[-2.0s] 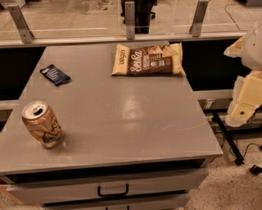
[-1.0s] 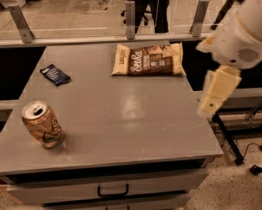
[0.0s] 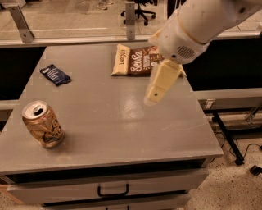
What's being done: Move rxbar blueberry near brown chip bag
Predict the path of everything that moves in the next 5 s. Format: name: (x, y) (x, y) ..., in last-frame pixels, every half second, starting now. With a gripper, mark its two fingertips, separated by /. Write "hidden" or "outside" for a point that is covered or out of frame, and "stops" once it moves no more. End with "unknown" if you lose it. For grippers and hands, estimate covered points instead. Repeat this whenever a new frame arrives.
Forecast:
dark blue rxbar blueberry bar: (55, 75) (55, 75) (55, 75) (55, 75) (55, 75) (55, 75) (54, 75) (53, 73) (55, 74) (68, 75) (86, 79)
robot gripper with yellow fingers: (149, 103)/(149, 41) (110, 98)/(119, 42) (72, 94)/(88, 44) (68, 94)/(85, 46) (56, 92)/(74, 52) (48, 89)/(66, 58) (51, 82)/(63, 66) (52, 74)/(57, 68) (53, 71)/(55, 68) (64, 68)/(66, 66) (83, 66)/(85, 64)

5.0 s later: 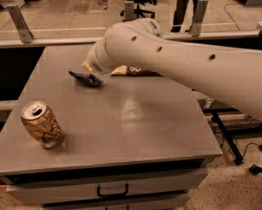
robot gripper with yellow fingers: (83, 66)/(85, 64) (102, 68)/(104, 66) (110, 70)/(112, 67) (97, 80)/(106, 64) (85, 91)/(99, 62) (77, 98)/(95, 61) (79, 100)/(97, 65) (81, 94)/(92, 73) (83, 89)/(89, 78) stops

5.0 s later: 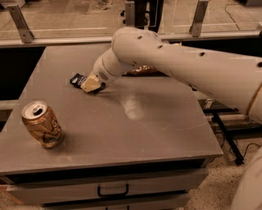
dark blue rxbar blueberry bar: (88, 83) (102, 62) (109, 53) (120, 54) (143, 63) (160, 71) (163, 77) (163, 80) stops
robot gripper with yellow fingers: (83, 88)/(88, 80) (97, 67)/(103, 58) (105, 59)/(111, 49) (115, 60)/(121, 51) (139, 69)/(144, 60) (155, 76)/(160, 67) (157, 82)/(163, 73) (157, 80)/(169, 66) (159, 71)/(185, 49) (160, 65)/(196, 38) outside

